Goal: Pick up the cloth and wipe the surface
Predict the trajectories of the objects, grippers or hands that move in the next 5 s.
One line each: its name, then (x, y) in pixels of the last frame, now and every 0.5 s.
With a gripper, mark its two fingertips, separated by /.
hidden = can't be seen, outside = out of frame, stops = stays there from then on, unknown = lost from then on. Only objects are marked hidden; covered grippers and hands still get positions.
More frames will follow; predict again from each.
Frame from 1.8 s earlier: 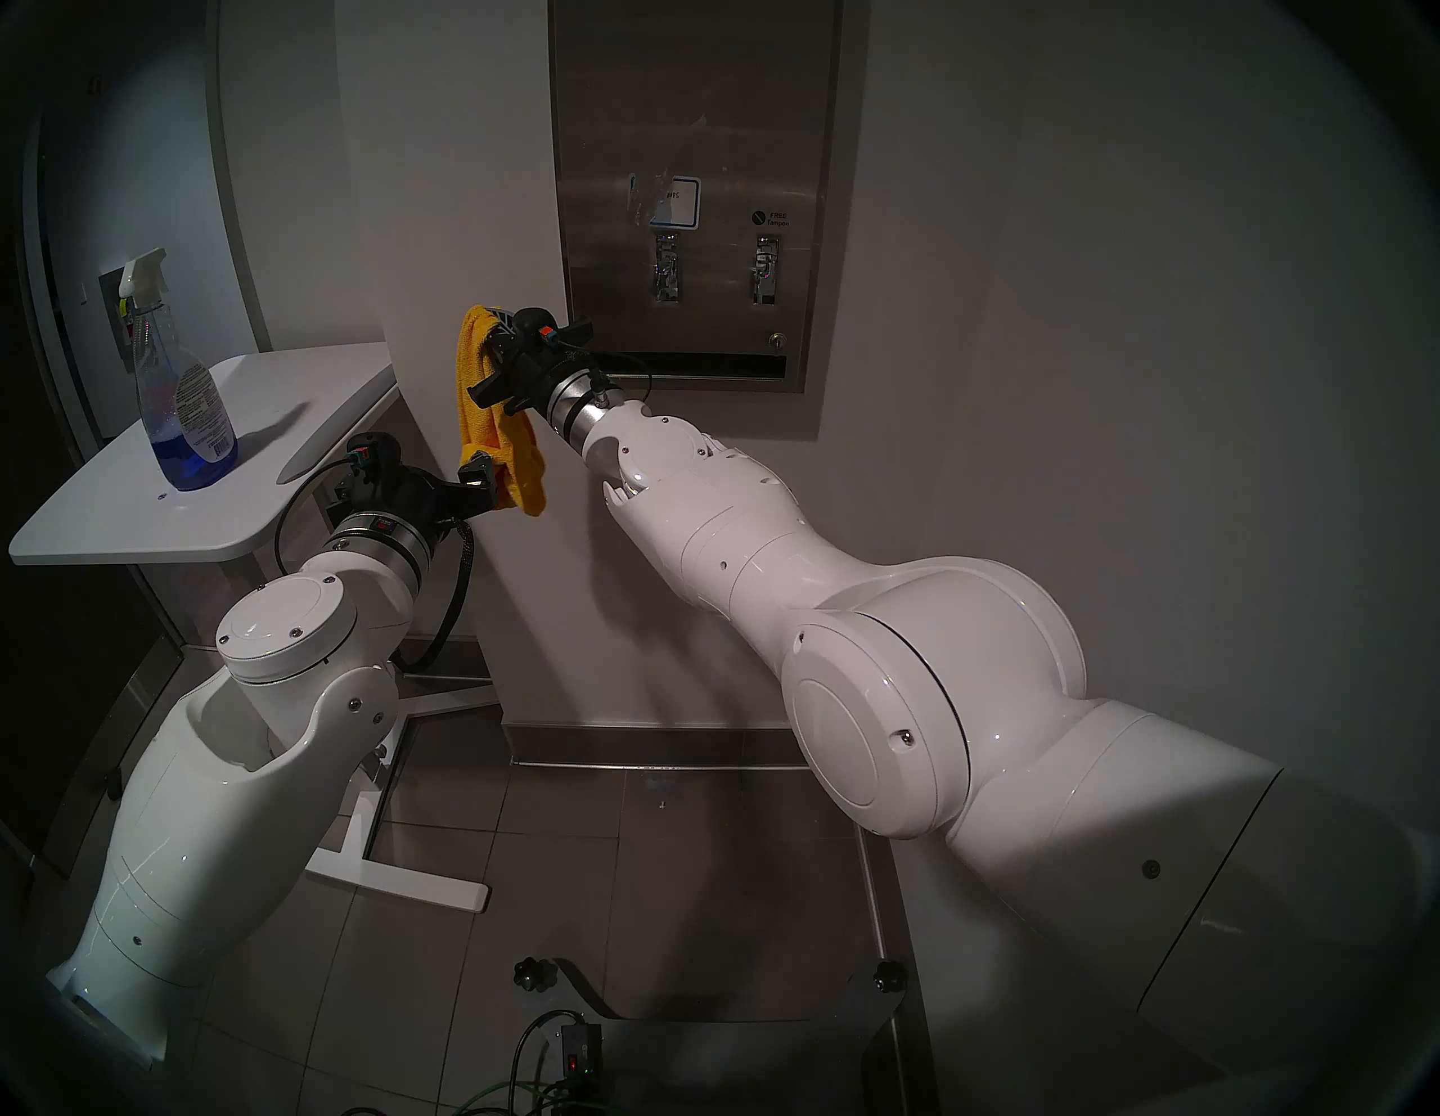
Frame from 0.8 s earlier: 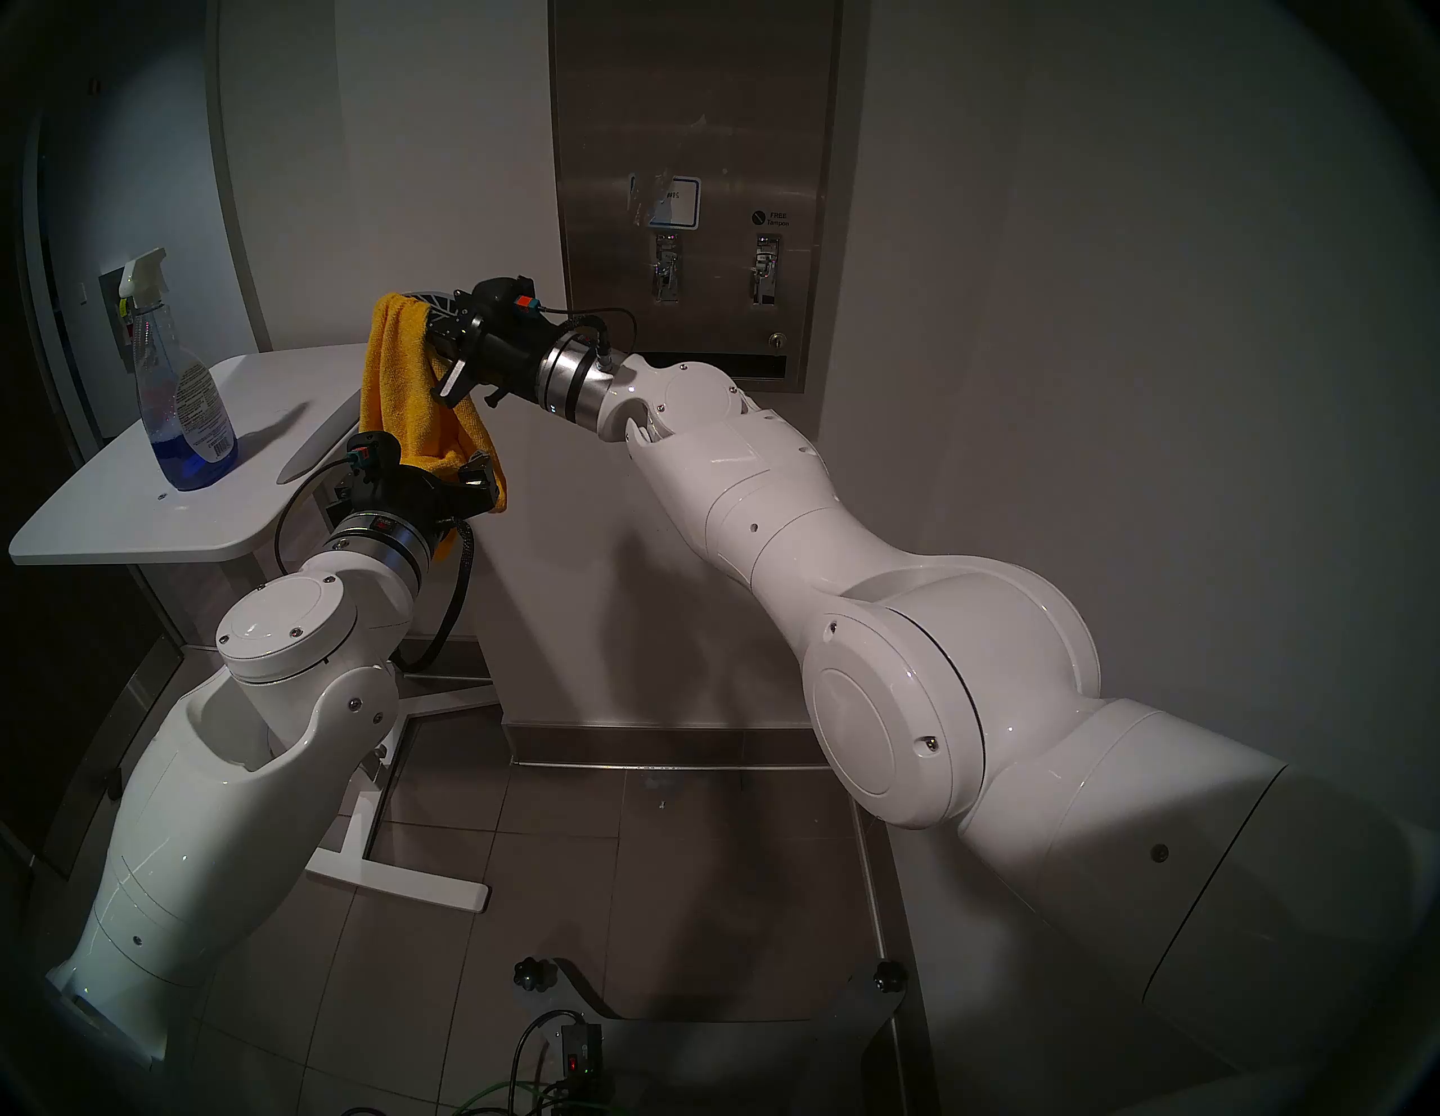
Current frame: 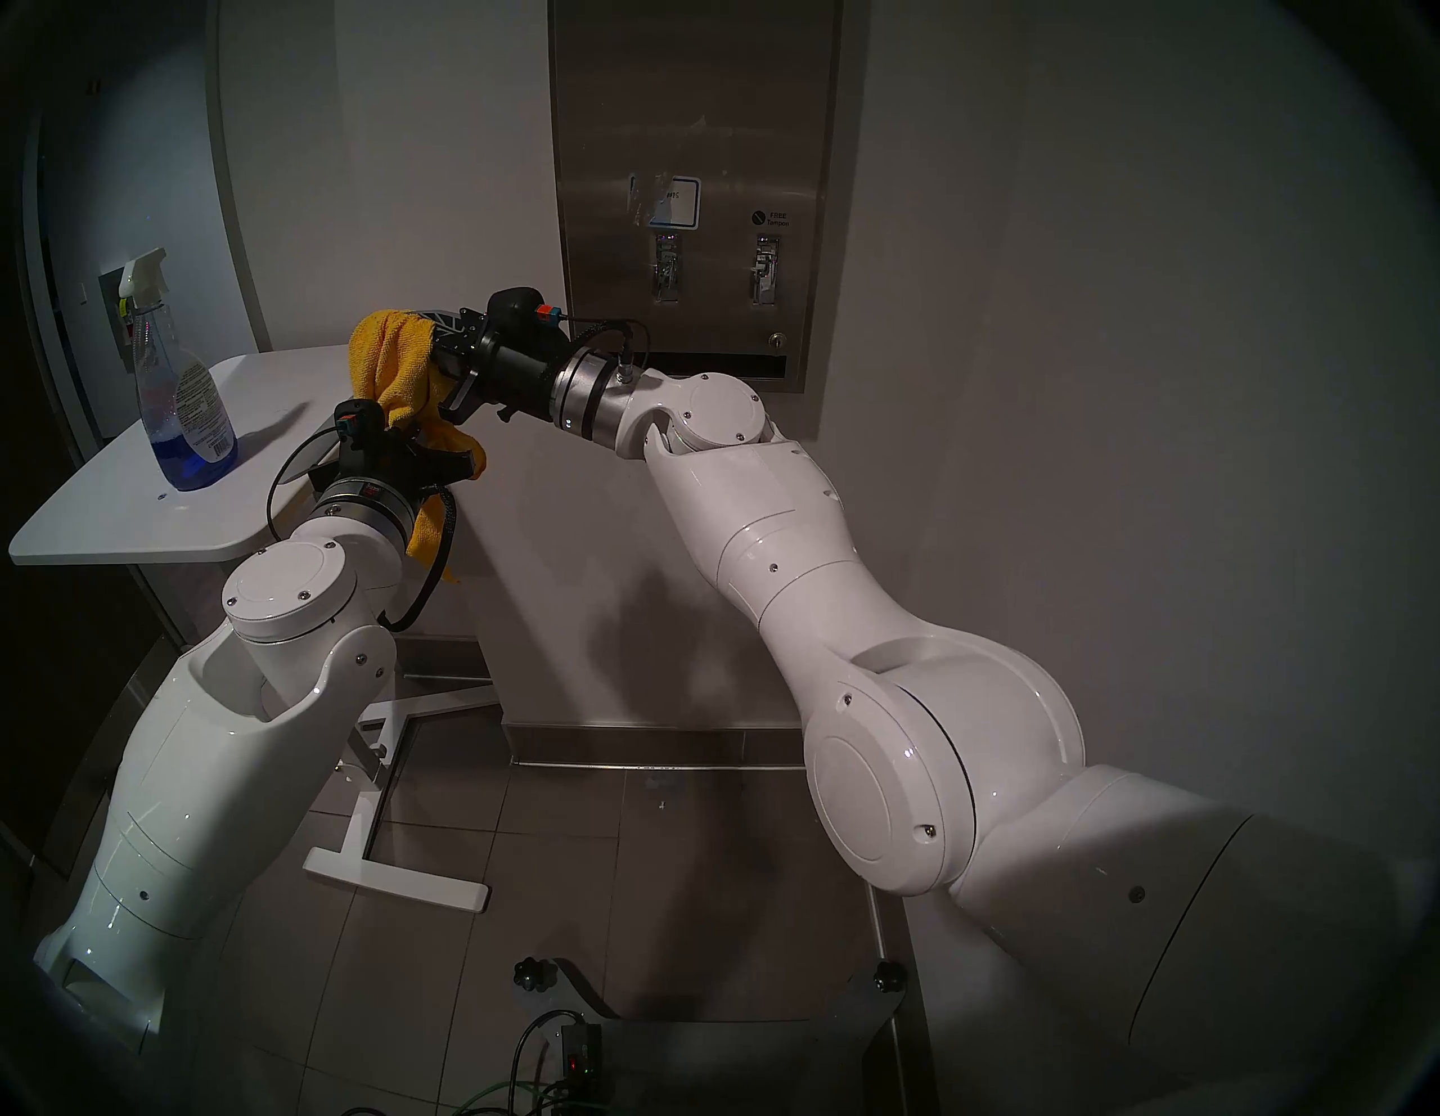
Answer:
yellow cloth: (407, 412) (394, 409) (365, 409) (342, 410) (353, 435) (355, 458) (333, 460) (302, 452) (269, 441) (236, 430) (215, 413)
robot's left gripper: (404, 436)/(407, 436) (379, 408)/(382, 408) (313, 399)/(316, 399) (272, 413)/(275, 413) (273, 423)/(277, 423) (289, 420)/(293, 420) (263, 411)/(266, 411) (237, 403)/(240, 403) (207, 391)/(210, 391) (153, 385)/(156, 384) (139, 356)/(142, 355)
robot's right gripper: (436, 332)/(435, 333) (505, 320)/(452, 363) (516, 330)/(460, 372) (518, 330)/(462, 371) (537, 387)/(485, 426) (596, 445)/(548, 483) (652, 435)/(600, 477) (712, 426)/(657, 462) (754, 417)/(696, 447) (771, 411)/(710, 438) (787, 408)/(725, 430)

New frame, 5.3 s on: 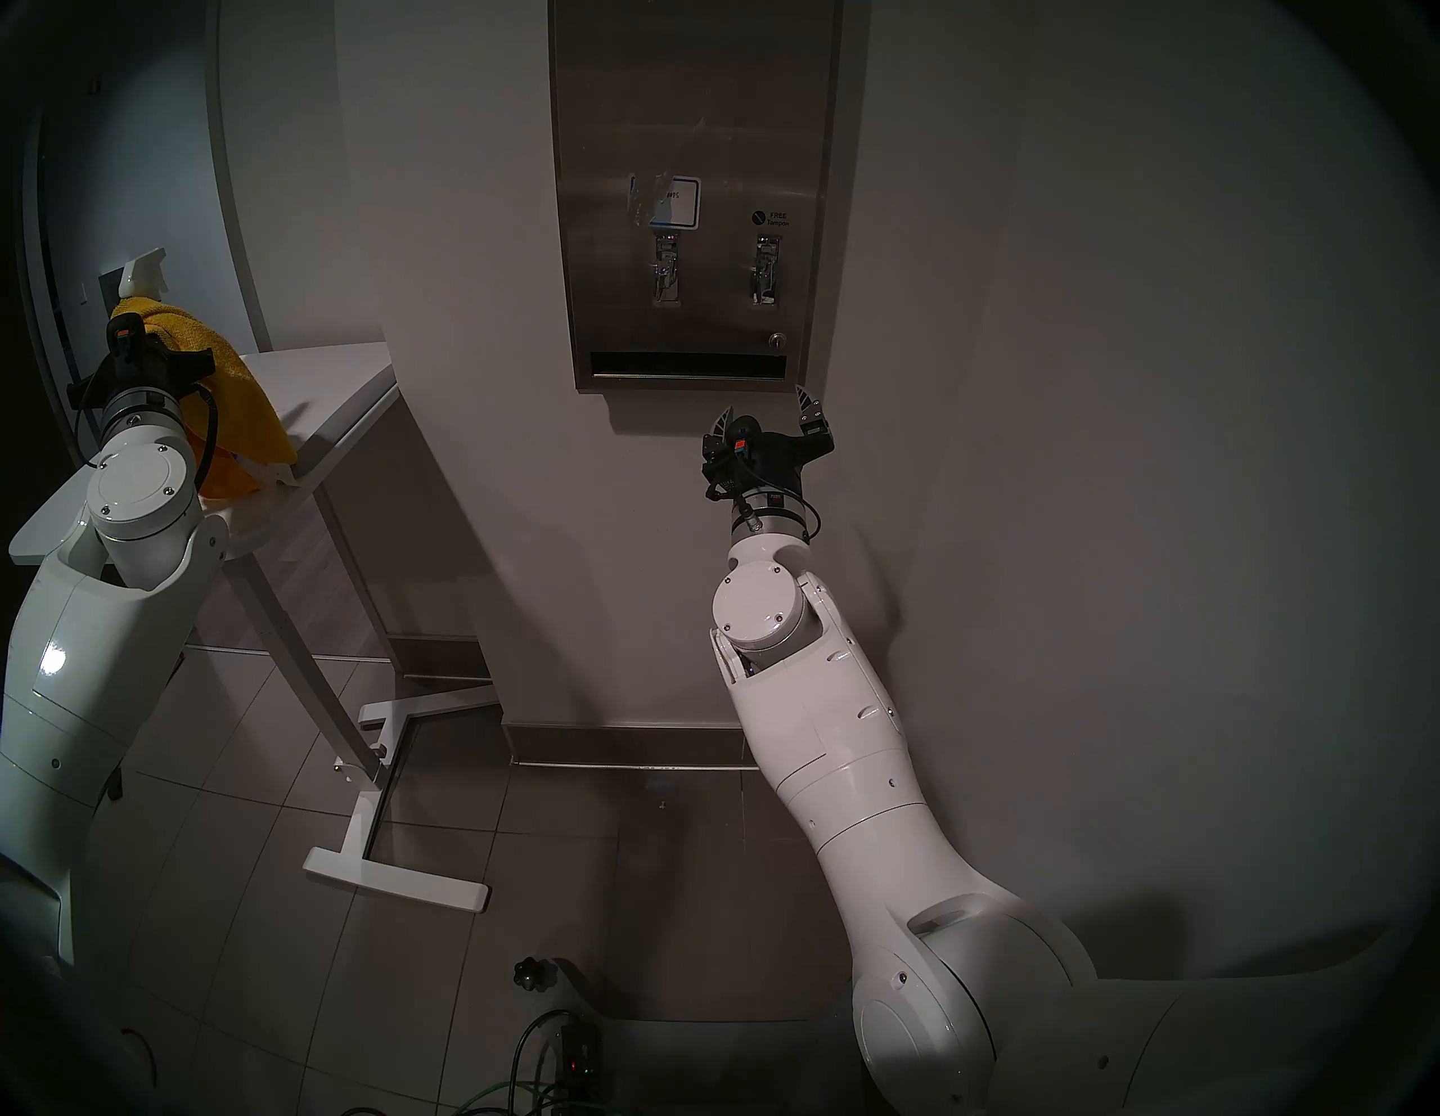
yellow cloth: (205, 403) (194, 403) (211, 441) (220, 458) (218, 449) (207, 433) (206, 414) (207, 420) (216, 415) (231, 403) (252, 382)
robot's left gripper: (133, 342)/(136, 341) (127, 347)/(129, 346) (159, 433)/(161, 432) (167, 474)/(169, 473) (179, 420)/(181, 418) (142, 373)/(144, 371) (142, 344)/(144, 342) (148, 356)/(150, 354) (147, 390)/(183, 334) (171, 349)/(201, 298) (182, 344)/(214, 279)
robot's right gripper: (796, 410)/(733, 428) (815, 414)/(750, 425) (829, 420)/(764, 425) stops

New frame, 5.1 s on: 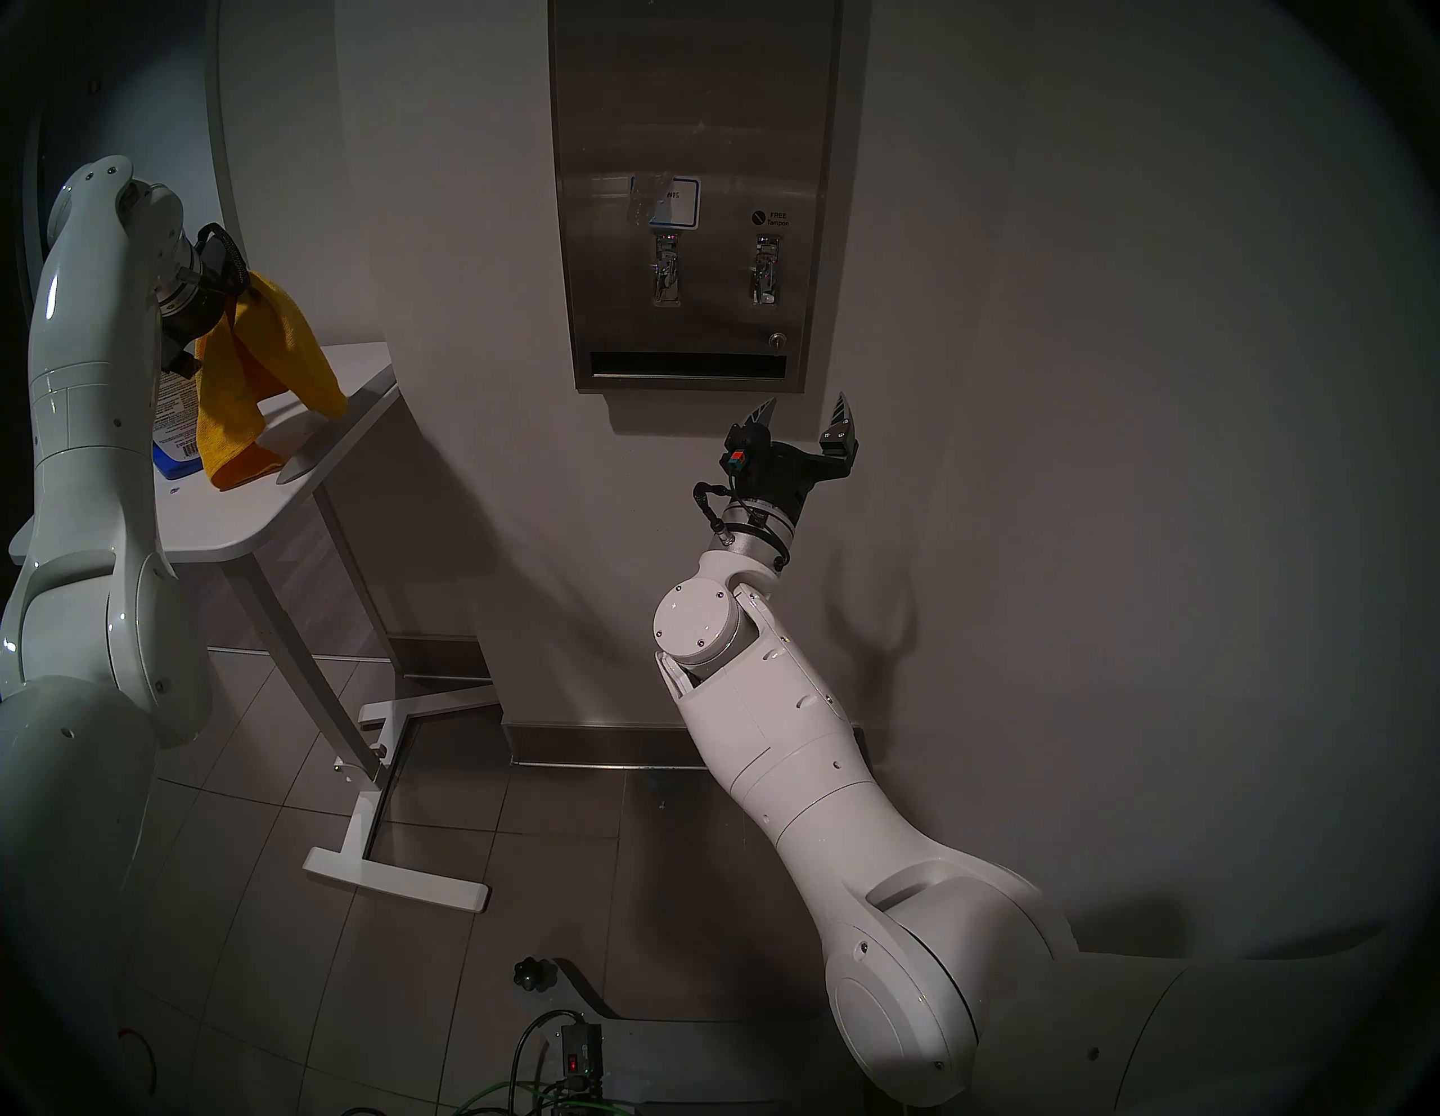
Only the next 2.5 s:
yellow cloth: (256, 378) (269, 412) (293, 421) stops
robot's left gripper: (183, 348)/(214, 283) (214, 329)/(215, 326) (211, 357)/(239, 294) (203, 256)/(253, 201) (312, 282)/(378, 251) (404, 394)/(472, 385)

